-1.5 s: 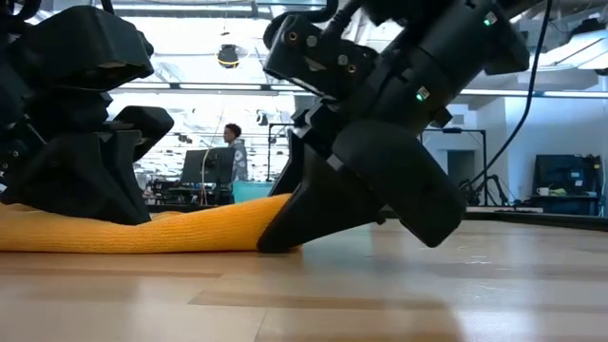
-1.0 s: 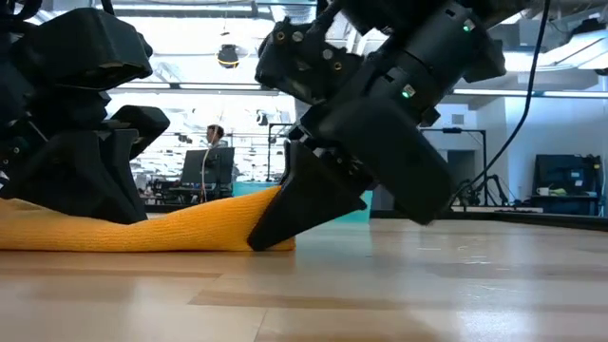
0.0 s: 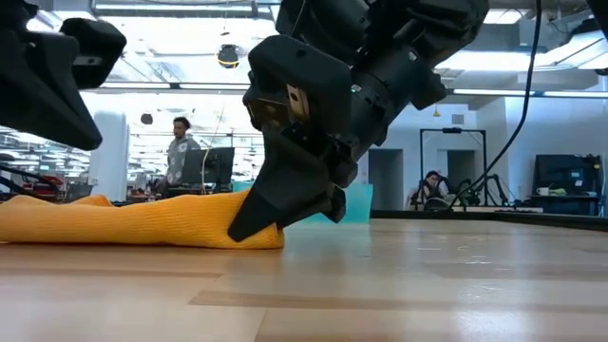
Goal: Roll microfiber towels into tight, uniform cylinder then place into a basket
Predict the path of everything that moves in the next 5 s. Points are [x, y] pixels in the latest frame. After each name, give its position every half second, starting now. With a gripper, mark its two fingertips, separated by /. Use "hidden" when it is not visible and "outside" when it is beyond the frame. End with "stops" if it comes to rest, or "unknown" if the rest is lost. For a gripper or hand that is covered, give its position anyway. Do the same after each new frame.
orange microfiber towel: [130, 221] [130, 221] [130, 221] [130, 221] [130, 221] [131, 221] [133, 221] [143, 221] [158, 220] [172, 222] [182, 226]
robot's left gripper: [94, 146]/[94, 146] [36, 189]/[36, 189] [90, 110]/[90, 110] [93, 120]/[85, 123] [80, 154]/[22, 170] [67, 198]/[9, 222] [74, 234]/[25, 266] [57, 230]/[55, 232] [39, 202]/[37, 202] [80, 226]/[80, 226] [91, 242]/[92, 242]
robot's right gripper: [239, 245]/[241, 247] [230, 235]/[232, 238] [231, 236]/[233, 238] [231, 236]/[233, 238] [231, 235]/[234, 238] [232, 236]/[234, 238] [233, 236]/[234, 238] [243, 245]/[245, 247] [261, 254]/[263, 258] [270, 260]/[271, 265] [266, 250]/[272, 273]

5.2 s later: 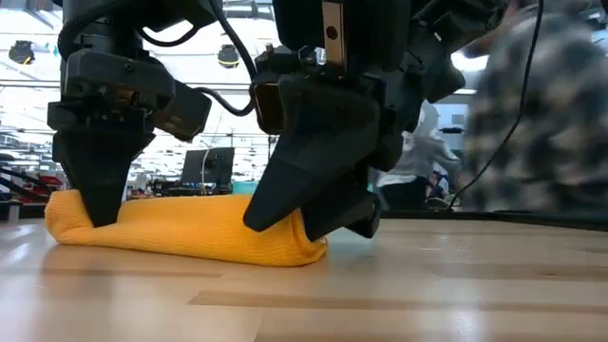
orange microfiber towel: [186, 227] [185, 225] [184, 222] [183, 228] [182, 227] [184, 219] [196, 224] [207, 227] [216, 230] [224, 230] [227, 228]
robot's left gripper: [92, 243]/[93, 243] [88, 243]/[89, 244] [89, 244]/[90, 244] [88, 244]/[88, 244] [85, 243]/[78, 245] [105, 148]/[94, 151] [110, 184]/[83, 187] [150, 213]/[137, 219] [142, 248]/[135, 253] [141, 251]/[146, 251] [142, 251]/[147, 250]
robot's right gripper: [265, 224]/[277, 260] [267, 76]/[271, 102] [239, 178]/[247, 183] [270, 256]/[274, 256] [276, 264]/[279, 263] [277, 264]/[280, 264] [277, 265]/[280, 264] [278, 265]/[281, 265] [281, 269]/[284, 268] [318, 264]/[319, 264] [354, 242]/[354, 243]

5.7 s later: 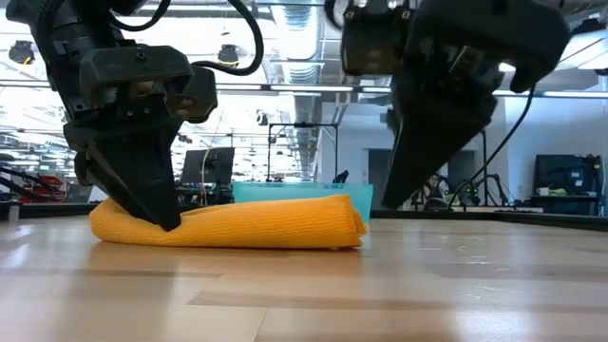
orange microfiber towel: [230, 224] [230, 224] [230, 224] [230, 224] [230, 224] [230, 224] [230, 224] [230, 224] [230, 225] [236, 227] [242, 225]
robot's left gripper: [143, 251]/[148, 250] [143, 251]/[149, 250] [145, 250]/[150, 249] [150, 248]/[155, 246] [157, 245]/[162, 244] [160, 244]/[166, 242] [162, 243]/[167, 241] [162, 243]/[167, 241] [163, 243]/[168, 241] [171, 239]/[175, 238] [177, 199]/[175, 198]
robot's right gripper: [391, 209]/[390, 209] [422, 76]/[422, 76] [427, 103]/[429, 103] [463, 158]/[465, 156] [501, 168]/[504, 167] [447, 127]/[449, 132] [382, 148]/[385, 157] [301, 158]/[311, 181] [296, 211]/[305, 232] [310, 238]/[315, 251] [328, 256]/[329, 258]

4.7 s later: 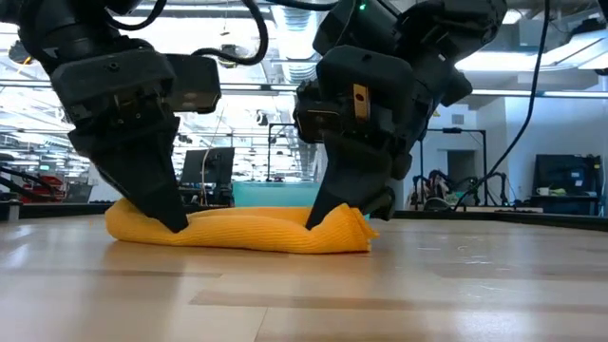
orange microfiber towel: [239, 228] [244, 223] [244, 223] [244, 223] [244, 223] [239, 224] [246, 215] [273, 167] [298, 135] [308, 163] [308, 195]
robot's left gripper: [174, 237]/[176, 236] [172, 136]/[170, 135] [196, 104]/[193, 91] [206, 108]/[194, 90] [196, 220]/[185, 201] [181, 246]/[168, 233] [174, 234]/[171, 232] [229, 161]/[228, 159] [267, 123]/[267, 122] [281, 167]/[282, 166] [277, 192]/[278, 192]
robot's right gripper: [321, 250]/[323, 253] [330, 257]/[330, 259] [329, 257]/[330, 259] [329, 257]/[330, 258] [327, 255]/[328, 257] [328, 256]/[329, 257] [331, 242]/[331, 243] [325, 175]/[325, 176] [329, 140]/[330, 141] [336, 154]/[337, 154] [337, 193]/[337, 193]

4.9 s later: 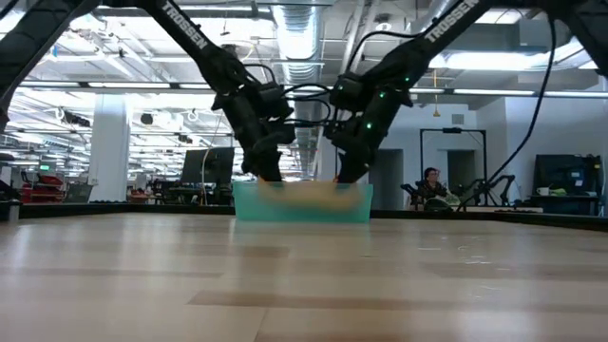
robot's left gripper: [278, 191]/[278, 191] [272, 194]/[273, 194] [271, 189]/[275, 189] [272, 170]/[275, 168] [264, 127]/[264, 120] [215, 101]/[208, 89] [152, 78]/[134, 60] [152, 90]/[133, 75] [154, 88]/[143, 79] [149, 84]/[149, 83] [154, 98]/[153, 97]
robot's right gripper: [338, 191]/[338, 191] [335, 195]/[335, 195] [340, 199]/[342, 198] [344, 177]/[348, 178] [360, 104]/[359, 113] [416, 85]/[406, 100] [454, 47]/[432, 74] [493, 77]/[468, 102] [489, 104]/[473, 122] [471, 91]/[461, 106] [465, 100]/[461, 113]

